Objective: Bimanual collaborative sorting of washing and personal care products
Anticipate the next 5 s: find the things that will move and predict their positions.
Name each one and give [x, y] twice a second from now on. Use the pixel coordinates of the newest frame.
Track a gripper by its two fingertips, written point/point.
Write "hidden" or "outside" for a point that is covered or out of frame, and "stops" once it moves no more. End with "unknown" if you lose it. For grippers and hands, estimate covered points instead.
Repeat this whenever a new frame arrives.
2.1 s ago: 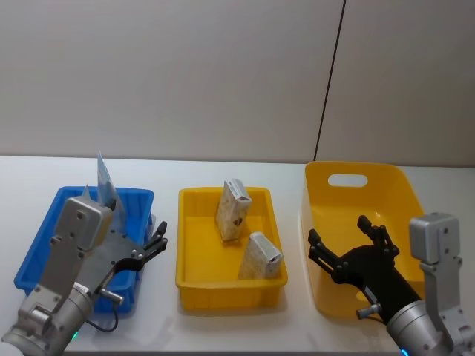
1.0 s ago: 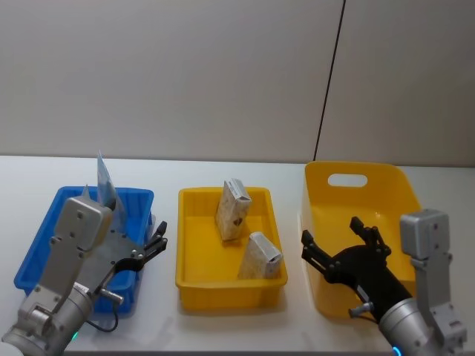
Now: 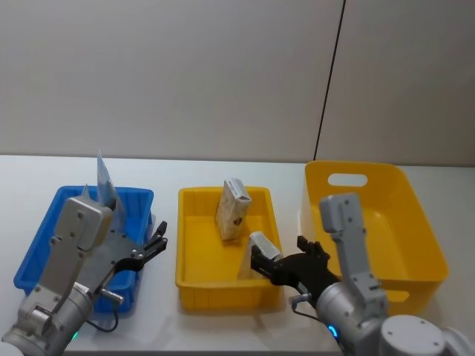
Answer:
beige patterned carton: [260, 261] [260, 261] [260, 261] [260, 261] [258, 261] [262, 257] [263, 237] [268, 204] [295, 175] [335, 187] [341, 215]
shallow yellow tray: [230, 248] [230, 248] [230, 248] [230, 248] [230, 248] [230, 248] [240, 248] stops
robot's right gripper: [253, 249]/[297, 239] [244, 252]/[288, 241] [241, 251]/[284, 241] [239, 254]/[275, 246] [249, 254]/[265, 250] [255, 247]/[266, 244] [261, 223]/[264, 222] [264, 187]/[267, 187] [296, 157]/[299, 157] [339, 169]/[343, 169] [350, 196]/[368, 196]

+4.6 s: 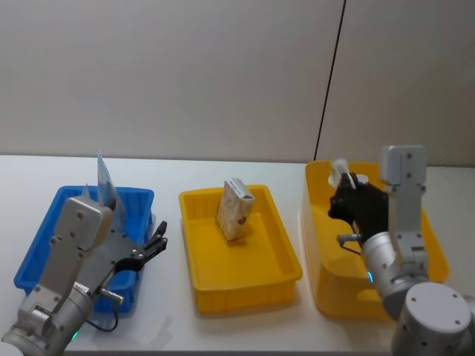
beige patterned carton: [343, 190] [341, 221] [339, 253] [338, 259] stops
robot's left gripper: [115, 202]/[163, 226] [115, 202]/[163, 226] [115, 202]/[163, 226] [113, 202]/[161, 226] [88, 203]/[138, 223] [67, 208]/[119, 222] [63, 219]/[112, 228] [58, 224]/[105, 232] [59, 224]/[105, 232] [71, 225]/[99, 229] [78, 226]/[93, 229]
robot's right gripper: [345, 175]/[348, 175] [349, 199]/[372, 198] [334, 198]/[379, 195] [315, 190]/[365, 184] [309, 188]/[359, 180] stops

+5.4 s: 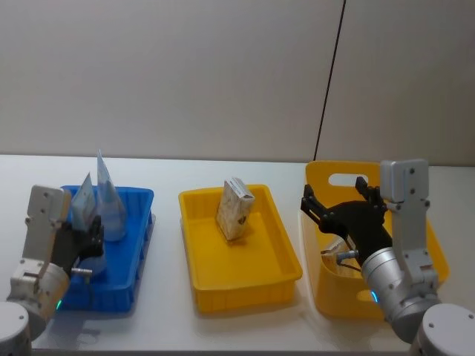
light blue refill pouch: [88, 227] [98, 203] [118, 185] [153, 174] [192, 167] [224, 166] [237, 166] [241, 166] stops
robot's left gripper: [83, 218]/[96, 220] [94, 189]/[107, 192] [107, 175]/[120, 180] [148, 164]/[160, 170] [195, 158]/[207, 164] [225, 156]/[237, 164] [239, 157]/[251, 165] [243, 158]/[255, 165] stops
robot's right gripper: [307, 187]/[357, 179] [307, 187]/[357, 179] [307, 187]/[357, 179] [307, 187]/[357, 179] [306, 188]/[356, 179] [287, 195]/[336, 181] [261, 209]/[306, 188] [246, 219]/[288, 194] [239, 215]/[278, 188] [226, 213]/[264, 185] [222, 208]/[253, 185]

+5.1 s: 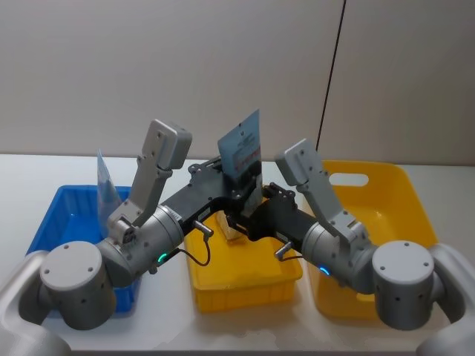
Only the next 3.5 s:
light blue refill pouch: [243, 166] [243, 164] [252, 159] [288, 154] [329, 155] [368, 165] [398, 186] [398, 244]
robot's left gripper: [245, 157]/[257, 165] [237, 151]/[268, 170] [231, 149]/[272, 174] stops
robot's right gripper: [223, 206]/[251, 185] [224, 201]/[248, 183] [231, 192]/[256, 176] [264, 182]/[291, 170] [304, 177]/[333, 170] [346, 182]/[377, 179] [377, 196]/[408, 197] [371, 200]/[420, 200]

